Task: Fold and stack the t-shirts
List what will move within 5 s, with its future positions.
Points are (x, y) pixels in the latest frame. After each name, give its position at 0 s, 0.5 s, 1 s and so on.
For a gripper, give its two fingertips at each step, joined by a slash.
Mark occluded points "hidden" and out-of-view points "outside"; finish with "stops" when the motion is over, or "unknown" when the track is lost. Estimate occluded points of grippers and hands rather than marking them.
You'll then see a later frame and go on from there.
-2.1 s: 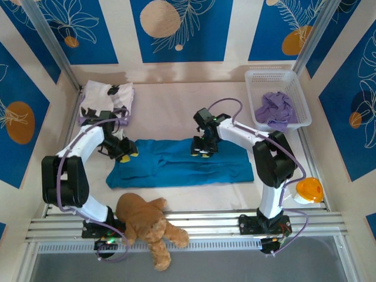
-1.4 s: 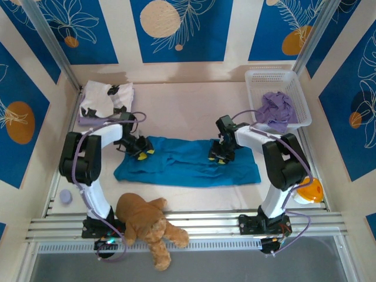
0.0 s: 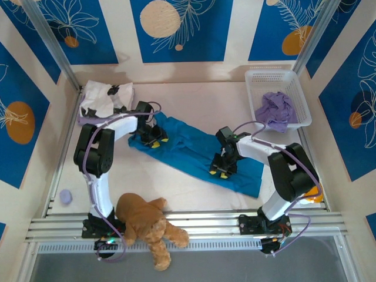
teal t-shirt: (199, 155) (199, 153) (199, 152) (199, 152) (190, 149) (191, 148) (192, 147) (192, 147) (192, 147) (191, 144) (190, 137)
robot's left gripper: (160, 145)/(167, 141) (169, 127)/(175, 124) (169, 124)/(175, 121) (169, 128)/(175, 123) (175, 116)/(180, 112) (173, 114)/(180, 108) (166, 134)/(176, 131) (164, 180)/(173, 180) (166, 188)/(174, 188) (167, 193)/(175, 193) (175, 192)/(175, 192)
robot's right gripper: (213, 173)/(220, 176) (192, 170)/(199, 173) (187, 161)/(193, 164) (195, 177)/(202, 182) (176, 174)/(181, 180) (186, 161)/(192, 168) (220, 172)/(227, 177) (218, 189)/(226, 192) (218, 192)/(226, 195) (217, 192)/(224, 195) (219, 193)/(219, 193)

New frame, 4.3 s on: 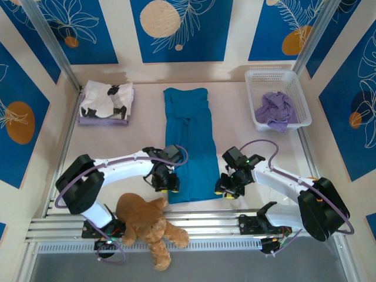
teal t-shirt: (192, 147) (191, 140) (190, 133) (189, 126) (188, 124) stops
robot's left gripper: (167, 191)/(175, 191) (173, 193)/(177, 193) (178, 170)/(178, 170) (169, 141)/(170, 141) (168, 130)/(168, 130) (168, 125)/(170, 124) (156, 121)/(161, 117) (167, 133)/(173, 130) (167, 135)/(174, 132) (170, 135)/(176, 131) (188, 134)/(193, 130)
robot's right gripper: (217, 193)/(225, 195) (218, 193)/(221, 194) (217, 171)/(217, 172) (213, 138)/(213, 138) (210, 130)/(211, 130) (209, 123)/(211, 125) (209, 121)/(217, 127) (203, 127)/(210, 133) (197, 115)/(203, 121) (202, 117)/(208, 124) (206, 123)/(212, 130)

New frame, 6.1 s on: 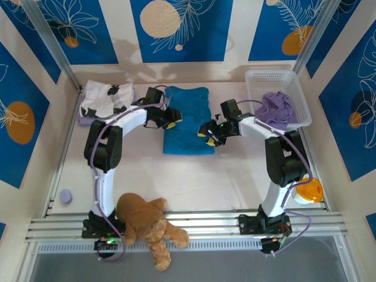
teal t-shirt: (188, 122) (188, 131) (188, 140) (189, 147) (189, 147) (189, 147) (188, 148) (189, 152) (192, 157) stops
robot's left gripper: (175, 124)/(181, 120) (171, 143)/(177, 139) (169, 161)/(175, 158) (162, 167)/(170, 165) (161, 180)/(168, 178) (164, 184)/(169, 182) (166, 183)/(166, 183) (162, 181)/(163, 181) (165, 180)/(165, 180) (166, 178)/(166, 178) (167, 162)/(167, 162)
robot's right gripper: (199, 135)/(206, 141) (199, 143)/(207, 149) (200, 162)/(208, 167) (214, 175)/(222, 179) (218, 180)/(225, 182) (214, 180)/(219, 182) (215, 181)/(215, 182) (217, 182)/(217, 182) (221, 191)/(221, 191) (220, 186)/(221, 186) (223, 174)/(223, 175)

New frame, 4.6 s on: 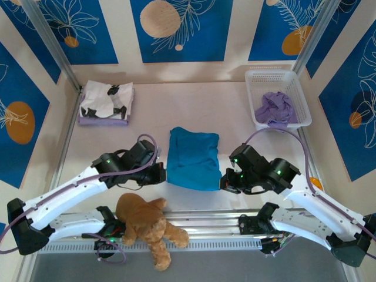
teal t-shirt: (193, 159) (193, 156) (194, 154) (194, 151) (193, 145) (193, 145) (191, 150) (187, 166) (187, 166) (190, 167) (189, 164)
robot's left gripper: (165, 177)/(165, 177) (167, 157)/(167, 157) (169, 144)/(169, 144) (171, 133)/(171, 133) (165, 128)/(173, 125) (167, 127)/(175, 124) (170, 144)/(178, 141) (159, 159)/(169, 155) (158, 157)/(170, 157) (168, 164)/(175, 166) (177, 164)/(177, 164)
robot's right gripper: (221, 186)/(221, 186) (224, 170)/(224, 170) (224, 149)/(224, 150) (222, 136)/(222, 136) (215, 119)/(224, 124) (209, 127)/(218, 133) (201, 143)/(210, 149) (195, 160)/(206, 166) (204, 156)/(214, 162) (207, 156)/(218, 163) (212, 152)/(223, 161)

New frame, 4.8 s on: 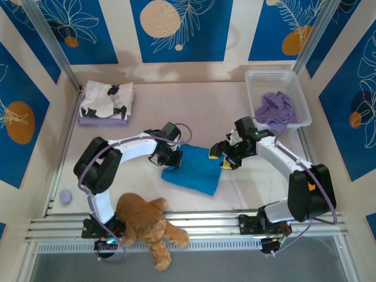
teal t-shirt: (193, 168) (183, 157) (153, 125) (138, 105) (132, 93) (124, 89) (116, 92) (112, 93) (111, 95) (106, 97) (105, 98)
robot's left gripper: (177, 166)/(177, 166) (168, 147)/(168, 147) (147, 116)/(147, 116) (139, 93)/(139, 94) (125, 80)/(125, 80) (113, 78)/(114, 78) (107, 82)/(107, 82) (100, 84)/(100, 84) (96, 87)/(96, 87) (89, 92)/(90, 92) (72, 91)/(93, 95)
robot's right gripper: (210, 157)/(220, 164) (218, 145)/(232, 156) (219, 141)/(233, 153) (217, 139)/(232, 150) (216, 135)/(231, 146) (214, 135)/(229, 146) (212, 135)/(228, 145) (211, 133)/(227, 144) (208, 133)/(224, 143) (205, 131)/(221, 141) (208, 130)/(225, 140)

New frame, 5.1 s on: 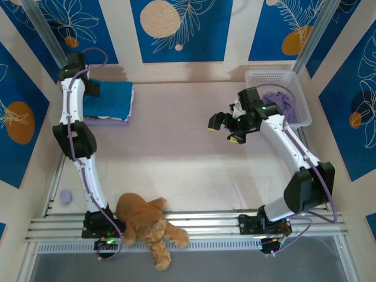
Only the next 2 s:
robot's left gripper: (71, 90)/(93, 92) (90, 97)/(113, 94) (109, 127)/(129, 128) (108, 130)/(128, 130) (109, 138)/(129, 138)
robot's right gripper: (210, 129)/(228, 138) (240, 134)/(261, 136) (245, 135)/(265, 137) (240, 132)/(259, 133) (238, 132)/(256, 132)

